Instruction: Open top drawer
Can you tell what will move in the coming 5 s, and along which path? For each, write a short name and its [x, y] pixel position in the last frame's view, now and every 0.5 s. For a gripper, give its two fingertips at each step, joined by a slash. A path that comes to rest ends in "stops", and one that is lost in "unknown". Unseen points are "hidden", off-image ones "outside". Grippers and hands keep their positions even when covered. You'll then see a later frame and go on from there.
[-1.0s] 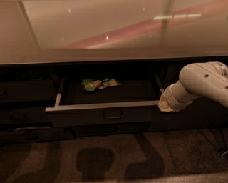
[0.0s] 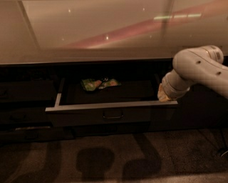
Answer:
dark gray drawer: [112, 96] [112, 96] [112, 96] [112, 96] [112, 97] [112, 98] [112, 101] [112, 104] [112, 108] [112, 112] [113, 114]
green chip bag: [99, 82] [99, 82] [99, 82] [99, 82] [100, 82] [100, 83] [100, 87] [100, 90] [99, 94] [100, 99] [100, 100]
robot gripper: [159, 97]/[162, 100] [146, 100]/[149, 103] [143, 102]/[145, 104] [144, 102]/[147, 104] [144, 102]/[147, 104] [144, 103]/[147, 105] [144, 107]/[147, 110] [144, 113]/[147, 115] [144, 118]/[147, 120] [143, 120]/[147, 123] [143, 121]/[146, 123]

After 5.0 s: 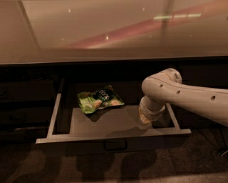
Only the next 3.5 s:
dark gray drawer: [113, 114] [113, 114] [113, 117] [113, 122] [114, 127] [114, 130] [114, 135] [114, 135]
green chip bag: [100, 100] [100, 100] [100, 103] [100, 109] [100, 114] [100, 117] [100, 123] [100, 123]
robot gripper: [143, 121]/[146, 123] [141, 119]/[147, 125] [138, 119]/[150, 132] [136, 119]/[154, 141] [133, 119]/[159, 150] [130, 128]/[158, 157] [127, 134]/[159, 165] [128, 127]/[159, 160]

